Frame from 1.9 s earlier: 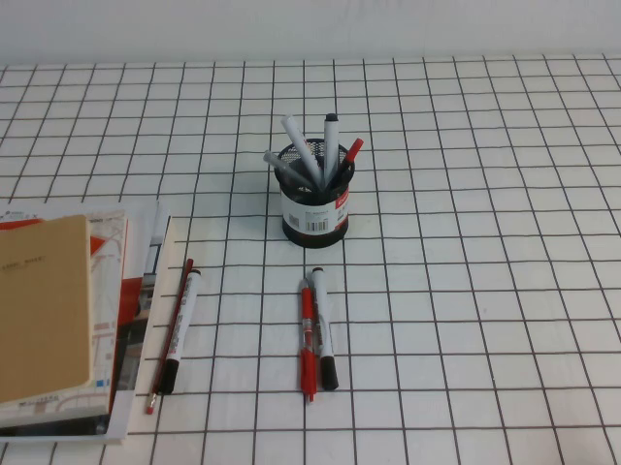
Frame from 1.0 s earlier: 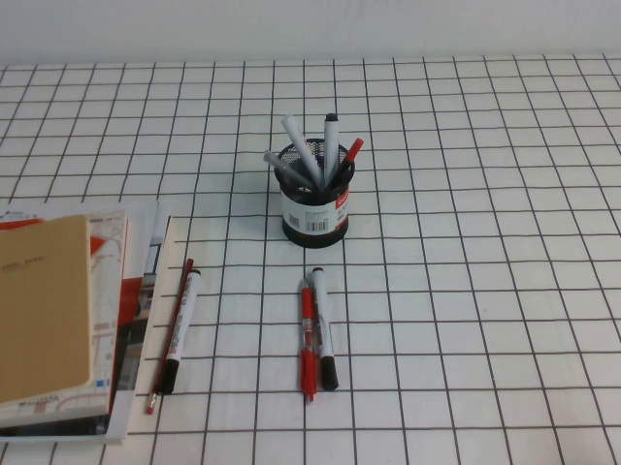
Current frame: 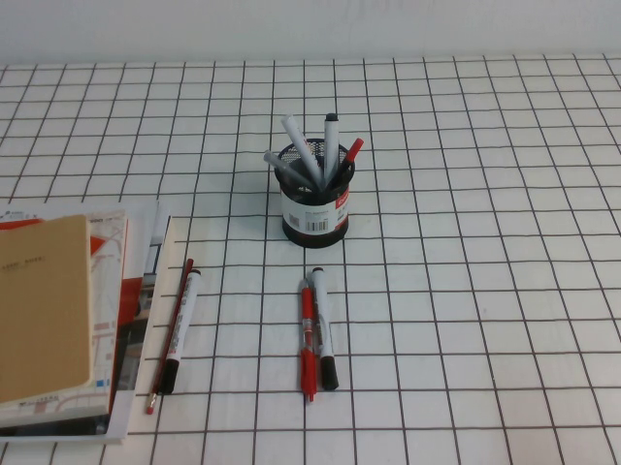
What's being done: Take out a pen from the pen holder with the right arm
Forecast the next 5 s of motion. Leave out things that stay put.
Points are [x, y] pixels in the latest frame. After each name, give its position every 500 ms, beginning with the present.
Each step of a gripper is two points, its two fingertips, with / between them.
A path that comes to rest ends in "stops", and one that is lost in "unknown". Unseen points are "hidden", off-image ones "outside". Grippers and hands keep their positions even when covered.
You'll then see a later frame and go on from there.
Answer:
silver-grey pen: [300, 180] [300, 180] [300, 180] [300, 180] hidden hidden hidden hidden hidden hidden [305, 132]
black robot gripper: outside outside [563, 252]/[551, 223] [328, 232]/[322, 207] [292, 215]/[303, 188] [268, 195]/[291, 167] [265, 183]/[286, 159] [269, 173]/[282, 158] [271, 166]/[281, 155] [275, 151]/[282, 144] [285, 103]/[293, 97]

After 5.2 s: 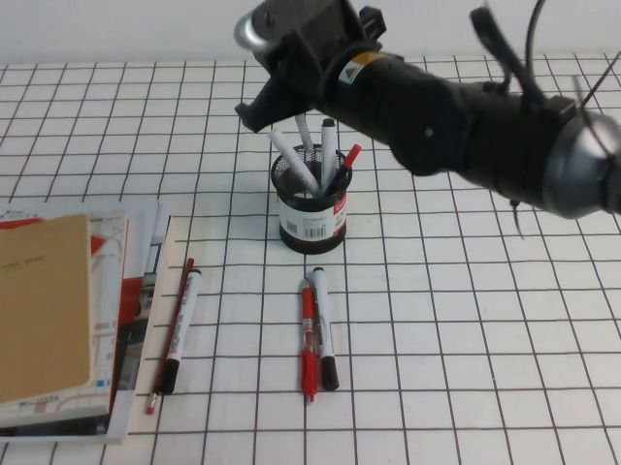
silver-grey pen: [305, 132] [333, 217] [353, 301] [347, 325] [341, 336] [333, 334] stops
black robot gripper: [289, 83]/[298, 78] [319, 155]/[330, 153] [340, 237]/[352, 235] [338, 270]/[350, 269] [333, 287]/[350, 286] [325, 274]/[353, 272] [382, 294]/[401, 279] [476, 340]/[482, 308] [551, 378]/[546, 330] outside outside

